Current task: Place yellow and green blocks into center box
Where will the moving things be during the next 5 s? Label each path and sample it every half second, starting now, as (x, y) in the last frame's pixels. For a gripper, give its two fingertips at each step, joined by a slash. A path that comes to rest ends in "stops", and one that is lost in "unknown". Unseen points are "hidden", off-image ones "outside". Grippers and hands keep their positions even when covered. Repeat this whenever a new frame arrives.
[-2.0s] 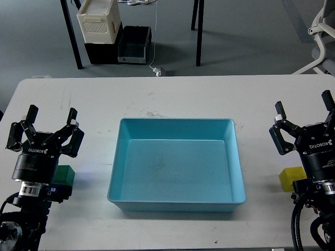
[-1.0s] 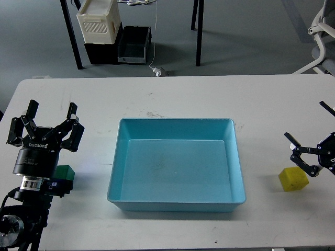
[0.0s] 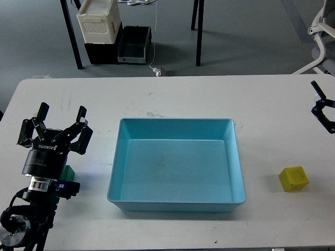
yellow block: (294, 179) (294, 179) (294, 179) (294, 179) (294, 179) (294, 179) (294, 179) (294, 179) (280, 156) (266, 131) (204, 157)
left gripper: (46, 104)/(83, 107) (40, 99)/(78, 102) (38, 96)/(76, 98) (40, 93)/(78, 95) (41, 96)/(79, 99) (42, 98)/(80, 100) (43, 98)/(81, 100) (44, 100)/(82, 102) stops
right gripper: (313, 82)/(334, 56) (310, 89)/(334, 54) (280, 119)/(288, 78) (304, 137)/(277, 115) (290, 158)/(283, 152) (297, 173)/(292, 166) (293, 170)/(288, 164) (279, 175)/(273, 170) (268, 155)/(262, 150) (257, 133)/(252, 127) (197, 161)/(189, 156)

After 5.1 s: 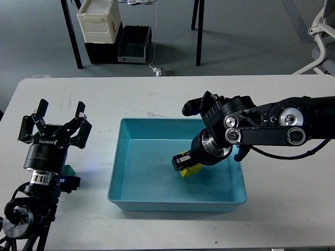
left gripper: (44, 100)/(82, 103) (45, 101)/(82, 104) (46, 102)/(83, 105) (46, 103)/(83, 106) (46, 105)/(83, 107) (46, 104)/(82, 107) (46, 104)/(83, 107) (43, 103)/(80, 106) (44, 103)/(81, 105) (44, 98)/(81, 100) (43, 93)/(79, 94)
right gripper: (183, 168)/(174, 164) (177, 150)/(169, 145) (170, 115)/(160, 106) (183, 90)/(162, 62) (195, 41)/(214, 0) (227, 43)/(261, 13) (270, 53)/(312, 39) (312, 110)/(334, 105) (312, 120)/(334, 116) (287, 129)/(315, 120) (255, 140)/(287, 124)

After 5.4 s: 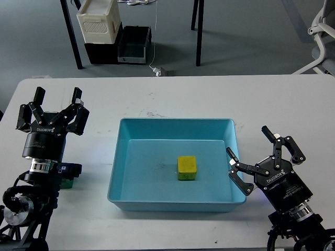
green block: (62, 177) (62, 177) (62, 177) (62, 177) (62, 177) (62, 177) (62, 177) (62, 177) (62, 177) (55, 172) (128, 121)
left gripper: (41, 88)/(78, 89) (6, 33)/(52, 42) (29, 0)/(78, 41) (104, 85)/(136, 81) (117, 126)/(126, 118) (91, 138)/(95, 132) (75, 154)/(80, 149) (67, 165)/(72, 160) (67, 171)/(73, 166) (60, 171)/(67, 164) (132, 121)/(140, 114)
right gripper: (228, 149)/(264, 128) (238, 142)/(275, 122) (245, 134)/(285, 116) (268, 123)/(311, 111) (279, 120)/(323, 110) (281, 123)/(325, 113) stops

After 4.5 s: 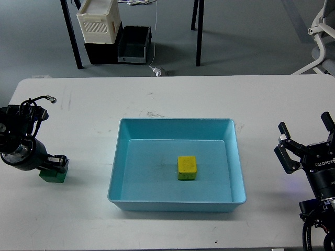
green block: (54, 172) (136, 116) (167, 167) (174, 179) (176, 192) stops
left gripper: (59, 170)/(66, 164) (139, 116)/(148, 108) (171, 169)/(181, 163) (179, 171)/(190, 166) (196, 148)/(208, 147) (213, 92)/(226, 72) (161, 31)/(188, 0) (45, 11)/(88, 13) (0, 58)/(33, 62) (1, 118)/(39, 117) (10, 138)/(51, 136)
right gripper: (281, 123)/(325, 113) (282, 124)/(325, 114) (284, 124)/(328, 114) (285, 124)/(328, 114) (284, 125)/(327, 115) (284, 125)/(328, 115) (287, 123)/(331, 113) (296, 119)/(334, 111) (307, 119)/(334, 114) (309, 125)/(334, 120) (310, 126)/(334, 121)

